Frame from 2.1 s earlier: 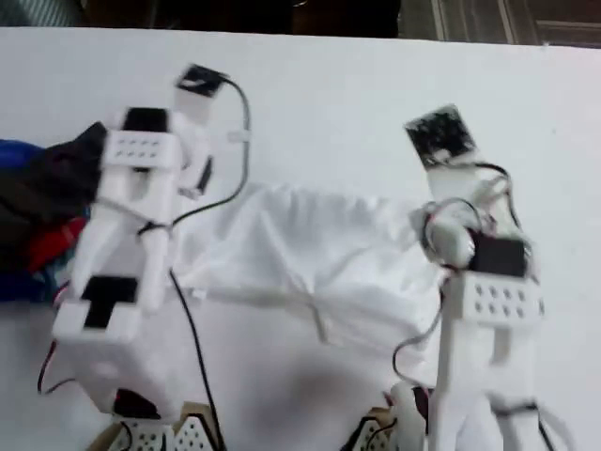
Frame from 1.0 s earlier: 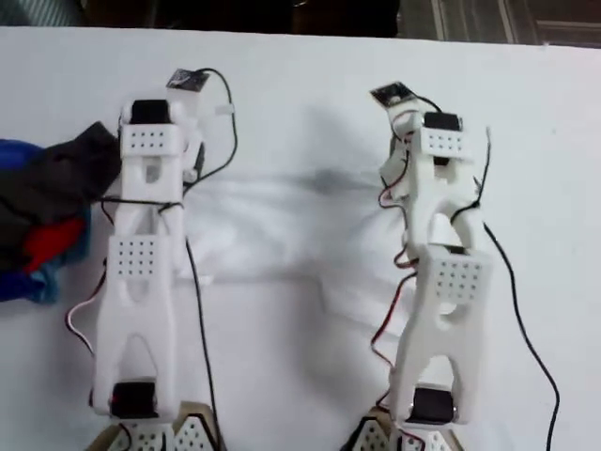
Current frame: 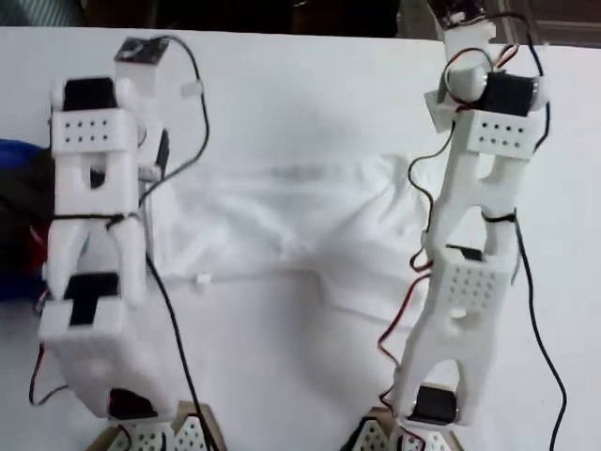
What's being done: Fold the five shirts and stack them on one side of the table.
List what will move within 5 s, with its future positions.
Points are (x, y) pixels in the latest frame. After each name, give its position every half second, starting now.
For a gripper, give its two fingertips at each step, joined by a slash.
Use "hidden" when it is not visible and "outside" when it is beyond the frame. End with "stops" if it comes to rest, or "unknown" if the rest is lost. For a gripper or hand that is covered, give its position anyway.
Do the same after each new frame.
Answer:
left gripper: (129, 163)/(156, 162) (150, 209)/(168, 209) (163, 238)/(175, 238) stops
right gripper: (441, 112)/(465, 107) (393, 199)/(413, 189) (362, 256)/(380, 242) (369, 245)/(385, 233) (369, 242)/(383, 230) (352, 260)/(366, 248) (364, 252)/(376, 241) (385, 237)/(397, 228) (380, 241)/(393, 231) (370, 248)/(383, 237) (350, 262)/(367, 249)

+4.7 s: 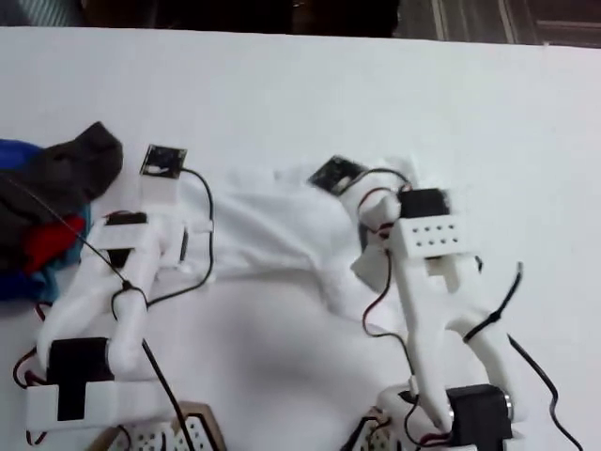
white shirt: (298, 231) (298, 231) (298, 231) (298, 232) (297, 232) (297, 233) (296, 232) (292, 225) (289, 218) stops
right gripper: (365, 248)/(378, 237) (340, 272)/(359, 256) (342, 284)/(363, 268) (345, 299)/(369, 284) (347, 303)/(367, 291) (348, 300)/(361, 292) (350, 288)/(357, 283) (356, 240)/(364, 235) (366, 192)/(375, 187) (379, 160)/(394, 152) (359, 197)/(375, 187)

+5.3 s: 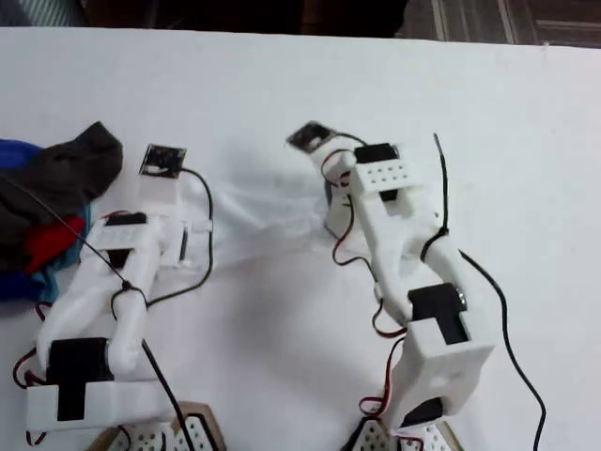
right gripper: (335, 210)/(349, 200) (322, 186)/(334, 178) (358, 173)/(370, 165) (390, 185)/(401, 179) (327, 179)/(339, 172) (269, 203)/(280, 195) (300, 196)/(311, 189) (331, 190)/(342, 183) (312, 193)/(323, 186) (337, 163)/(348, 158) (392, 206)/(403, 203)

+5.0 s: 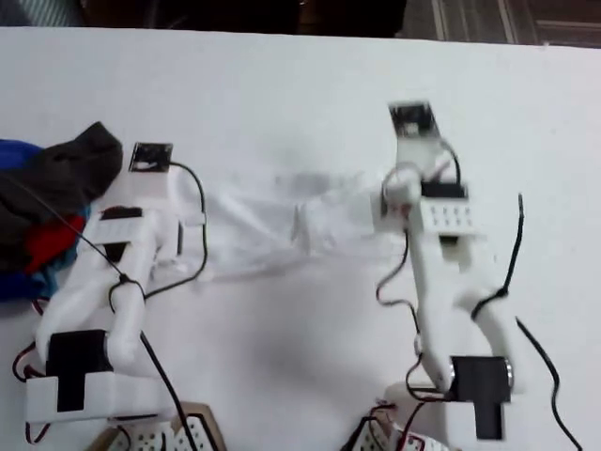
white shirt: (289, 222) (289, 222) (289, 222) (289, 222) (269, 221) (276, 220) (294, 218) (312, 216) (329, 213) stops
left gripper: (160, 237)/(172, 236) (129, 215)/(166, 209) (138, 220)/(171, 219) (148, 225)/(176, 229) (130, 222)/(141, 224) (171, 207)/(179, 209) (237, 200)/(248, 204) (305, 196)/(319, 203) (362, 187)/(379, 196) (218, 111)/(239, 116) (116, 187)/(137, 189)
right gripper: (392, 206)/(403, 203) (391, 235)/(402, 233) (404, 234)/(416, 233) (418, 233)/(429, 234) (423, 232)/(434, 233) (423, 232)/(434, 233) (435, 233)/(446, 235) (449, 235)/(460, 238) (463, 236)/(473, 241) (448, 234)/(458, 238) (443, 225)/(454, 229)

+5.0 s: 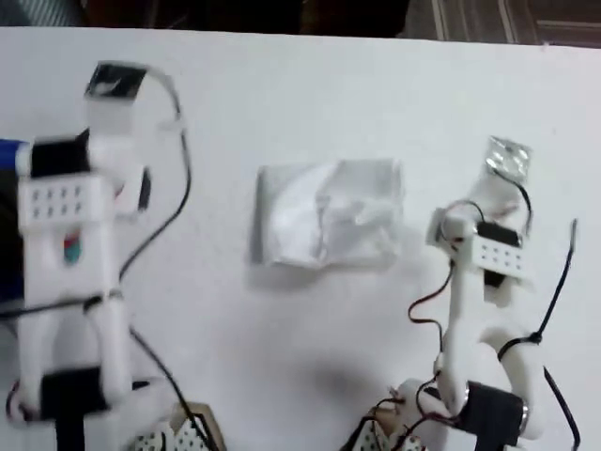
left gripper: (116, 187)/(137, 189) (112, 276)/(126, 274) (117, 284)/(131, 282) stops
right gripper: (443, 225)/(454, 229) (339, 170)/(353, 164) (305, 181)/(329, 172) (330, 212)/(341, 207) (383, 233)/(393, 229) (382, 184)/(396, 178) (377, 160)/(390, 155) (382, 153)/(393, 148) (382, 164)/(393, 160) (381, 234)/(393, 231) (339, 236)/(351, 229)

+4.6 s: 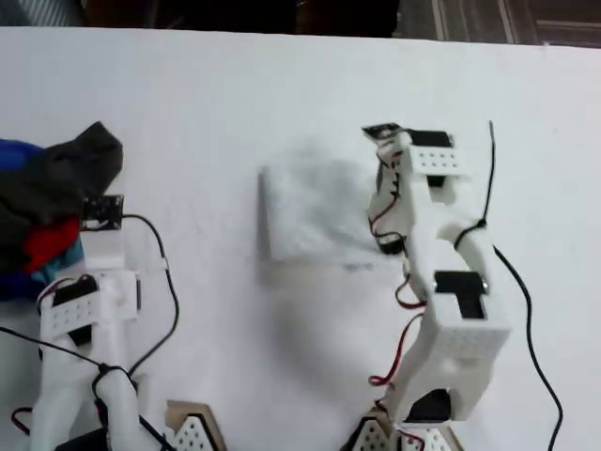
white shirt: (332, 212) (332, 212) (330, 215) (330, 218) (330, 218) (331, 216) (377, 198) (454, 163) (488, 149) (494, 149) (494, 152)
right gripper: (387, 247)/(399, 243) (321, 232)/(333, 224) (276, 239)/(286, 230) (329, 205)/(344, 198) (361, 194)/(383, 188) (363, 209)/(379, 204) (413, 194)/(421, 191) (493, 157)/(500, 155) (521, 150)/(529, 148) (530, 142)/(542, 141) (535, 128)/(552, 127)

